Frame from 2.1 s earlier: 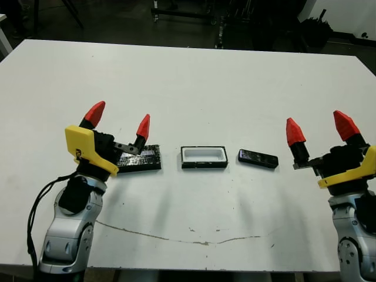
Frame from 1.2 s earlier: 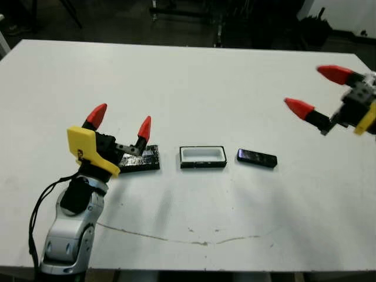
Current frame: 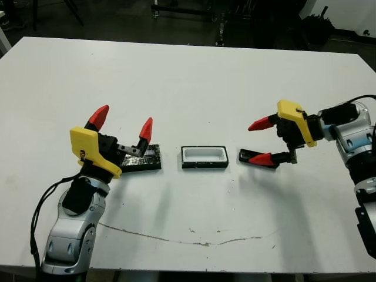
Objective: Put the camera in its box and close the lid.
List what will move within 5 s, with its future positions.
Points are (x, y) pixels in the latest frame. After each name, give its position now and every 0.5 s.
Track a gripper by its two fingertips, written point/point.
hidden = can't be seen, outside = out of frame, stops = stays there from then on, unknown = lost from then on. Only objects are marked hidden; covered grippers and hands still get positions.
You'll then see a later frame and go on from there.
small black camera: (258, 159) (258, 159) (258, 159) (257, 154) (255, 144) (239, 132) (210, 130) (199, 141) (201, 147) (205, 150) (210, 150)
right gripper: (248, 161)/(248, 129) (247, 163)/(247, 137) (246, 164)/(247, 145) (245, 160)/(246, 145) (242, 148)/(245, 135) (227, 136)/(230, 124) (198, 133)/(201, 121) (187, 145)/(190, 132) (188, 152)/(192, 138) (194, 155)/(197, 142) (199, 156)/(201, 142)

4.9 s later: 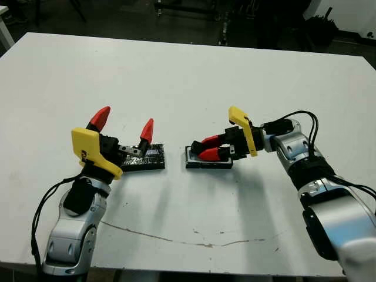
left gripper: (109, 107)/(153, 119) (109, 107)/(153, 119) (110, 107)/(153, 119) (110, 108)/(153, 120) (111, 107)/(154, 120) (115, 99)/(152, 123) (124, 96)/(145, 135) (133, 120)/(137, 155) (136, 128)/(135, 163) (137, 136)/(132, 171) (136, 140)/(131, 171)
right gripper: (199, 156)/(201, 142) (201, 157)/(203, 143) (214, 159)/(215, 143) (218, 160)/(219, 134) (224, 140)/(238, 116) (249, 133)/(269, 119) (284, 145)/(298, 141) (300, 143)/(305, 141) stops

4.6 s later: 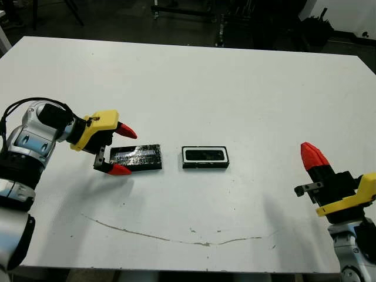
glossy black box lid: (136, 159) (135, 158) (135, 157) (139, 151) (148, 138) (158, 124) (173, 137) (178, 142) (181, 146) (184, 147) (187, 148)
left gripper: (137, 137)/(131, 173) (136, 140)/(131, 171) (134, 143)/(131, 169) (136, 141)/(136, 162) (142, 129)/(148, 149) (149, 118)/(159, 135) (164, 129)/(174, 147) (169, 133)/(178, 153) (173, 137)/(182, 157) (176, 138)/(184, 158) (179, 139)/(187, 158)

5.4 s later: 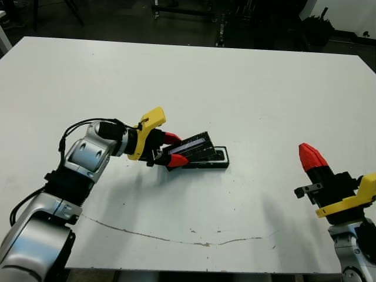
glossy black box lid: (189, 151) (192, 153) (198, 154) (204, 155) (211, 156) (213, 156) (215, 157) (216, 158) (215, 158) (213, 158) (210, 157)
left gripper: (182, 142)/(189, 162) (186, 142)/(191, 163) (193, 143)/(197, 164) (199, 144)/(204, 166) (206, 145)/(211, 167) (211, 146)/(215, 168) (216, 146)/(221, 170) (217, 141)/(224, 171) (219, 141)/(227, 174) (216, 135)/(226, 164) (208, 125)/(223, 146)

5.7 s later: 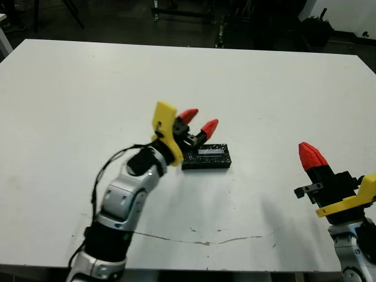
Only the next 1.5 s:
left gripper: (198, 110)/(218, 120) (210, 143)/(214, 145) (213, 145)/(215, 146) (184, 91)/(186, 93)

